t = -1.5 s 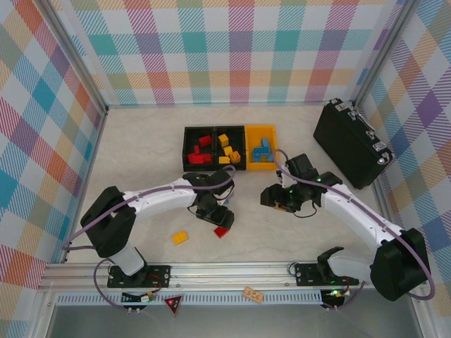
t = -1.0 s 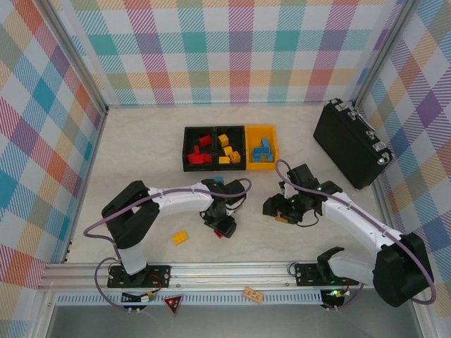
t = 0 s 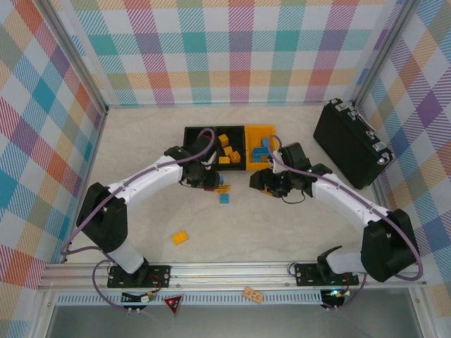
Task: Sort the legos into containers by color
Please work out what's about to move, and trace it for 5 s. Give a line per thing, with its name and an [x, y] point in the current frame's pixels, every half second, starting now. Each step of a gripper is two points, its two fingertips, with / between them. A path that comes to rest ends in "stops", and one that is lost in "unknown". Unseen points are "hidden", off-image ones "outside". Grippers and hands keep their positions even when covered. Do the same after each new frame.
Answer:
red lego brick: [209, 187] [208, 172] [206, 157] [206, 148] [208, 148] [208, 148] [208, 148] [208, 148] hidden hidden hidden
plain yellow lego brick: [180, 237] [180, 237] [180, 237] [180, 237] [180, 237] [180, 237] [180, 237] [180, 237] [192, 216] [208, 189] [224, 162]
robot's left gripper: [206, 184]/[214, 184] [197, 148]/[204, 147] [195, 141]/[203, 139] [195, 143]/[207, 140] [191, 142]/[203, 139] [176, 182]/[191, 178] [167, 224]/[189, 215] [170, 240]/[190, 231] [177, 239]/[188, 234] [197, 190]/[208, 186] [218, 159]/[228, 157]
robot's right gripper: [250, 185]/[260, 190] [241, 164]/[251, 169] [239, 164]/[250, 168] [239, 164]/[250, 168] [240, 168]/[251, 171] [238, 181]/[249, 181] [235, 196]/[246, 194] [234, 195]/[245, 193] [234, 195]/[245, 193] [242, 187]/[253, 186] [253, 173]/[265, 174]

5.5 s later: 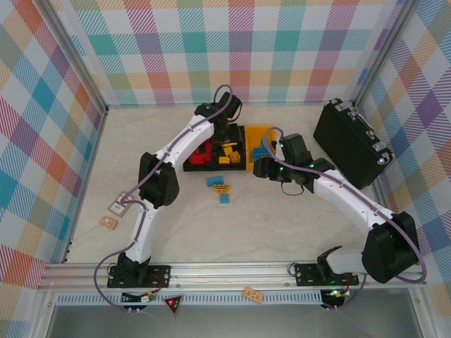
plain yellow lego brick: [229, 144] [228, 143] [235, 154] [235, 154] [235, 154] [235, 154] [235, 154] hidden [235, 154] stops
small blue lego brick: [224, 199] [224, 199] [224, 199] [224, 199] [224, 199] [223, 199] [221, 199] hidden [254, 156] stops
robot's left gripper: [224, 141]/[234, 139] [223, 140]/[235, 138] [221, 140]/[236, 138] [214, 147]/[230, 145] [213, 186]/[229, 185] [214, 197]/[229, 196] [218, 198]/[225, 198] [235, 169]/[243, 169] [254, 152]/[261, 152] [259, 154]/[266, 155] [257, 153]/[265, 154]
robot's right gripper: [255, 169]/[268, 172] [256, 169]/[268, 172] [256, 169]/[268, 172] [254, 173]/[267, 175] [257, 184]/[269, 185] [257, 196]/[269, 198] [257, 195]/[269, 197] [268, 187]/[280, 190] [275, 183]/[287, 187] stops

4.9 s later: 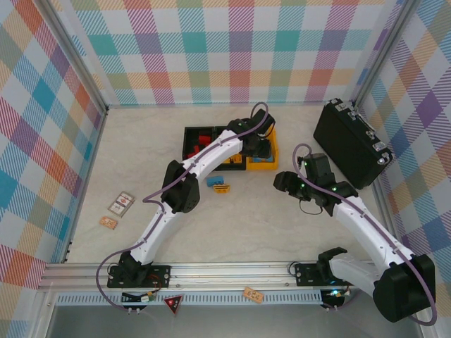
long blue lego brick: [215, 181] [215, 181] [215, 181] [215, 181] [215, 181] [214, 181] [224, 170] [253, 151] [260, 147] stops
robot's left gripper: [258, 154]/[266, 154] [254, 151]/[268, 152] [249, 150]/[263, 152] [216, 168]/[236, 168] [206, 177]/[228, 174] [206, 180]/[222, 178] [213, 171]/[227, 170] [242, 138]/[256, 137] [253, 134]/[266, 134] stops
robot's right gripper: [276, 182]/[288, 187] [277, 182]/[288, 188] [276, 183]/[288, 188] [263, 182]/[277, 185] [259, 184]/[273, 187] [260, 184]/[274, 186] [262, 182]/[276, 185] [272, 180]/[285, 184] [275, 183]/[289, 187] stops

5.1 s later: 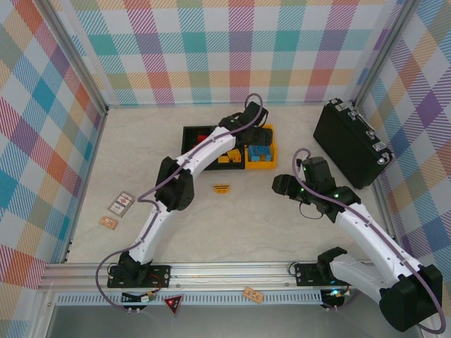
yellow lego brick with black stripes: [221, 188] [221, 188] [221, 188] [221, 188] [221, 188] [227, 164] [233, 145] [230, 139] [231, 144] stops
robot's left gripper: [249, 137]/[266, 138] [230, 151]/[246, 152] [213, 176]/[233, 176] [212, 186]/[231, 186] [215, 186]/[229, 186] [221, 161]/[235, 160] [225, 141]/[239, 140] [222, 135]/[236, 134] [222, 137]/[239, 135] [217, 139]/[234, 137] [189, 142]/[212, 139]
robot's right gripper: [275, 184]/[289, 188] [267, 185]/[280, 189] [265, 186]/[277, 189] [265, 186]/[277, 189] [265, 186]/[277, 189] [262, 181]/[274, 185] [256, 167]/[268, 170] [256, 167]/[269, 170] [256, 167]/[269, 170] [257, 165]/[271, 168] [257, 154]/[278, 158]

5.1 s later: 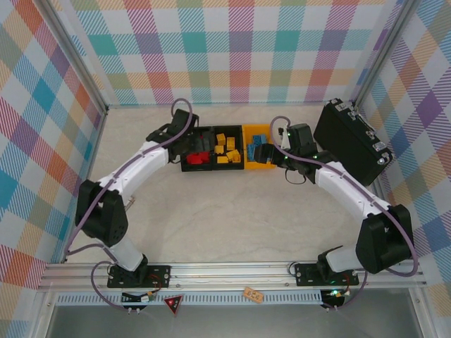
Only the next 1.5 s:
robot's left gripper: [182, 145]/[206, 141] [131, 162]/[156, 154] [130, 172]/[154, 165] [138, 168]/[161, 164]
robot's right gripper: [258, 153]/[280, 157] [287, 149]/[312, 152] [308, 156]/[333, 160] [303, 162]/[327, 164]

